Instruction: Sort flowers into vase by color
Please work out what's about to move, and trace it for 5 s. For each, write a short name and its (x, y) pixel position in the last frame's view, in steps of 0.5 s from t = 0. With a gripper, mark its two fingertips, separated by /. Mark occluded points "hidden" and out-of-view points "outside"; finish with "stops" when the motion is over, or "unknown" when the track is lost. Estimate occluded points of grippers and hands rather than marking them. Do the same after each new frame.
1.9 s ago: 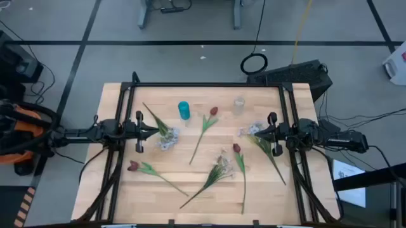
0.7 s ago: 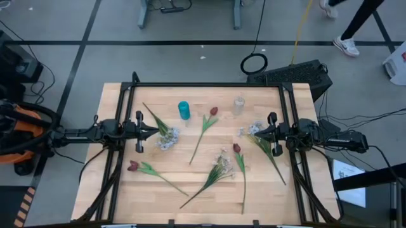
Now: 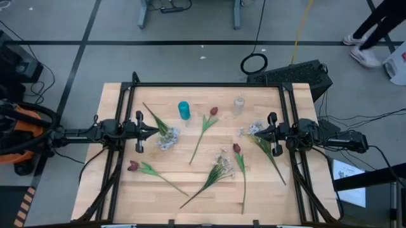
robot's left gripper: (160, 130)/(160, 132) (160, 130)/(160, 132) (160, 130)/(160, 132) (160, 130)/(160, 132) (159, 129)/(159, 130) (159, 129)/(159, 130) (159, 129)/(159, 130) (158, 122)/(158, 124) (150, 104)/(150, 105) (165, 103)/(165, 104) (178, 127)/(178, 128)
robot's right gripper: (255, 135)/(255, 135) (255, 135)/(255, 135) (255, 135)/(255, 135) (255, 135)/(255, 135) (258, 130)/(258, 130) (271, 107)/(271, 107) (262, 99)/(262, 99) (246, 107)/(246, 107) (243, 112)/(243, 112) (239, 119)/(239, 119) (242, 126)/(242, 126)

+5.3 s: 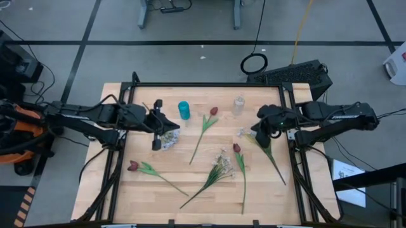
pale blue flower bunch: (262, 142) (262, 142) (262, 142) (262, 142) (262, 142) (262, 142) (260, 142) (257, 142) (253, 142) (247, 139) (236, 134)
robot's right gripper: (252, 130)/(252, 130) (264, 142)/(264, 142) (266, 151)/(271, 147) (263, 154)/(272, 148) (265, 156)/(274, 150) (265, 157)/(273, 152) (267, 156)/(270, 154) (267, 156)/(268, 155) (266, 155)/(266, 155) (255, 152)/(255, 152) (246, 147)/(246, 147)

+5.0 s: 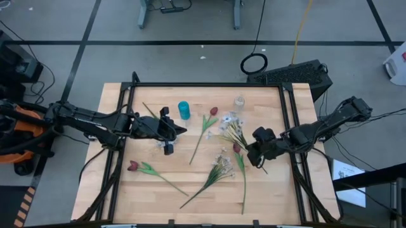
pale blue flower bunch: (236, 134) (234, 116) (233, 108) (221, 117) (209, 125) (210, 125) (207, 129) (207, 129) (206, 128) (205, 126) (195, 110)
robot's left gripper: (187, 129)/(187, 130) (188, 127)/(188, 128) (191, 123)/(192, 127) (197, 126)/(198, 135) (208, 127)/(209, 139) (212, 126)/(212, 142) (213, 127)/(211, 143) (215, 125)/(213, 141) (215, 128)/(213, 140) (215, 127)/(214, 133) (214, 121)/(214, 122)
robot's right gripper: (246, 147)/(246, 147) (243, 129)/(243, 129) (237, 120)/(237, 120) (221, 131)/(221, 131) (217, 133)/(217, 133) (217, 133)/(217, 133) (215, 136)/(215, 136) (215, 136)/(215, 136) (214, 135)/(214, 135) (213, 133)/(213, 133) (213, 128)/(213, 125)

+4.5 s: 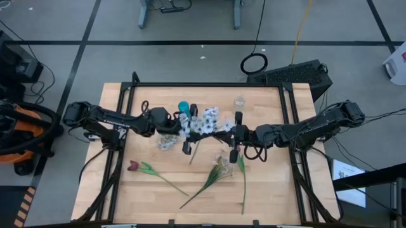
pale blue flower bunch: (205, 126) (195, 110) (184, 94) (170, 80) (167, 74) (167, 74) (168, 75) (168, 76) (170, 79) (171, 83) (172, 88)
robot's left gripper: (215, 127)/(214, 133) (214, 121)/(214, 122) (201, 102)/(201, 103) (176, 86)/(176, 87) (174, 80)/(174, 81) (172, 80)/(173, 80) (171, 80)/(172, 81) (175, 83)/(176, 84) (176, 85)/(176, 86) (174, 84)/(177, 88) (171, 85)/(177, 95)
robot's right gripper: (213, 133)/(213, 133) (213, 128)/(213, 125) (215, 126)/(218, 116) (214, 131)/(217, 122) stops

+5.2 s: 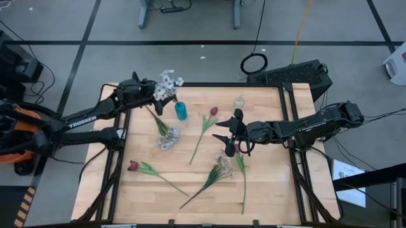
robot's left gripper: (167, 87)/(173, 97) (156, 92)/(162, 103) (154, 105)/(158, 116) (158, 121)/(157, 135) (162, 144)/(156, 156) (164, 140)/(161, 149) (162, 130)/(158, 138) (163, 122)/(156, 133) (165, 121)/(157, 129) (166, 124)/(157, 131) (163, 128)/(159, 131)
robot's right gripper: (213, 134)/(215, 125) (213, 134)/(215, 124) (214, 135)/(216, 125) (217, 140)/(220, 131) (218, 146)/(221, 136) (219, 150)/(221, 141) (221, 157)/(222, 147) stops

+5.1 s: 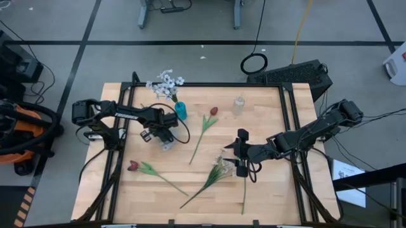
pale blue flower bunch: (164, 133) (171, 140) (186, 152) (188, 160) (181, 160) (185, 153) (188, 148) (192, 142) (193, 138) (194, 134) (193, 130)
robot's left gripper: (163, 129)/(160, 131) (170, 136)/(169, 136) (187, 148)/(187, 148) (194, 153)/(194, 154) (187, 149)/(187, 150) (193, 151)/(193, 152) (196, 146)/(196, 146) (199, 140)/(199, 141) (201, 135)/(201, 137) (202, 134)/(202, 137) (189, 125)/(190, 140)
robot's right gripper: (224, 159)/(224, 149) (224, 159)/(225, 148) (224, 154)/(226, 144) (222, 153)/(225, 144) (209, 158)/(212, 148) (207, 159)/(208, 147) (200, 157)/(201, 141) (197, 153)/(198, 139) (196, 141)/(196, 135) (196, 138)/(196, 137) (196, 133)/(196, 133)

